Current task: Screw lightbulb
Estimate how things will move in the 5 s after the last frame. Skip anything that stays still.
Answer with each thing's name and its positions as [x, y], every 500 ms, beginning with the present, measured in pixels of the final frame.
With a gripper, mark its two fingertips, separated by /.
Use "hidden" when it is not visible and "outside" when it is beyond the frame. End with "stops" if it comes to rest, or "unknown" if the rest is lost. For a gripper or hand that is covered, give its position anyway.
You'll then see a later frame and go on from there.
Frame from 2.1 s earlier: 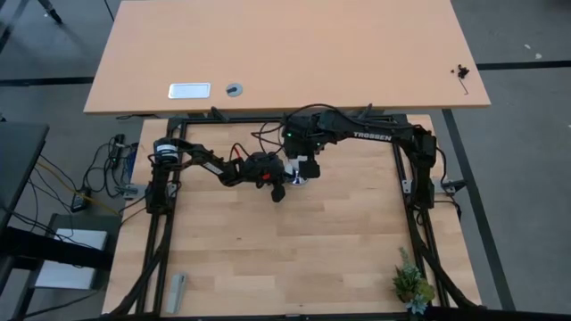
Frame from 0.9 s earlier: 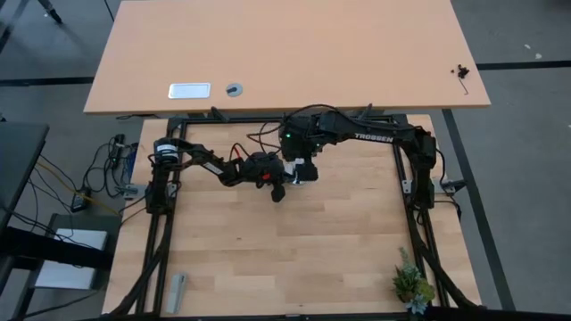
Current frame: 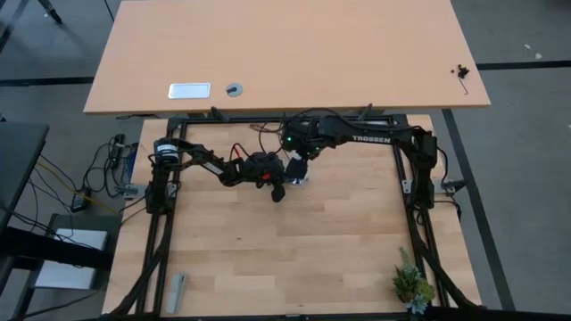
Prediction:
robot's right gripper: [294, 168]/[302, 155] [297, 165]/[296, 147] [295, 167]/[299, 153] [292, 161]/[298, 146] [296, 157]/[298, 147] [295, 155]/[295, 154] [297, 158]/[297, 158] [311, 161]/[311, 161] [315, 171]/[315, 171] [321, 183]/[321, 183] [320, 183]/[320, 182]

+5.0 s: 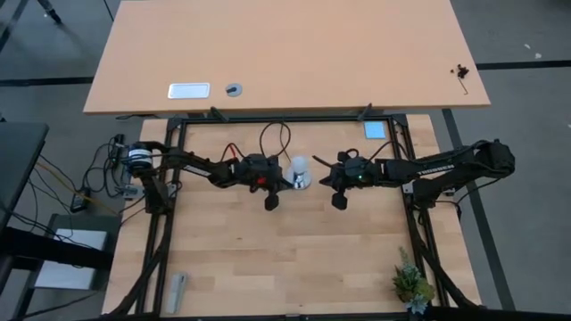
robot's left gripper: [293, 186]/[293, 186] [290, 188]/[290, 188] [292, 184]/[292, 185] [290, 183]/[290, 183] [291, 183]/[291, 183] [290, 183]/[291, 183] [293, 182]/[293, 183] [294, 183]/[294, 184] [294, 183]/[294, 184] [287, 176]/[287, 177] [286, 176]/[286, 176]
robot's right gripper: [320, 183]/[320, 182] [314, 183]/[314, 182] [308, 186]/[308, 185] [307, 187]/[307, 185] [306, 187]/[306, 186] [306, 187]/[306, 186] [306, 187]/[306, 187] [306, 187]/[307, 186] [306, 187]/[307, 187] [306, 188]/[307, 186] [300, 181]/[301, 176]

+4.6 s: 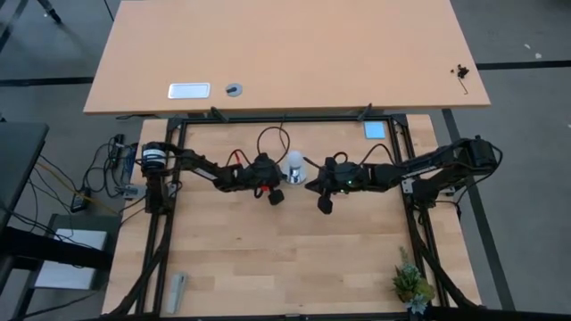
robot's right gripper: [305, 187]/[306, 186] [299, 178]/[300, 172] [296, 160]/[300, 150] [294, 156]/[301, 142] [293, 155]/[300, 141] [291, 159]/[297, 145] [292, 158]/[299, 144] [290, 158]/[297, 144] [293, 155]/[299, 142] [293, 157]/[300, 143] [292, 160]/[300, 147]

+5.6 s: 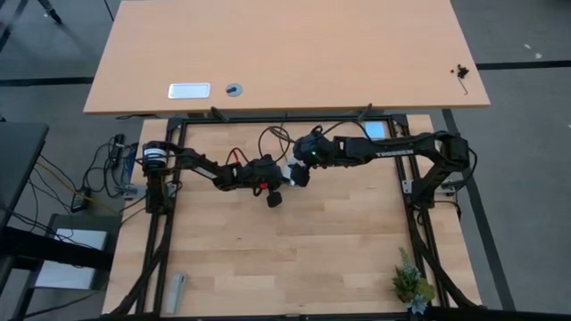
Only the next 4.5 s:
robot's right gripper: [289, 166]/[296, 152] [292, 169]/[292, 153] [291, 159]/[299, 145] [289, 161]/[298, 148] [290, 168]/[294, 152] [291, 167]/[291, 151] [290, 163]/[299, 150] [290, 161]/[300, 147] [294, 169]/[293, 153] [289, 159]/[293, 141]

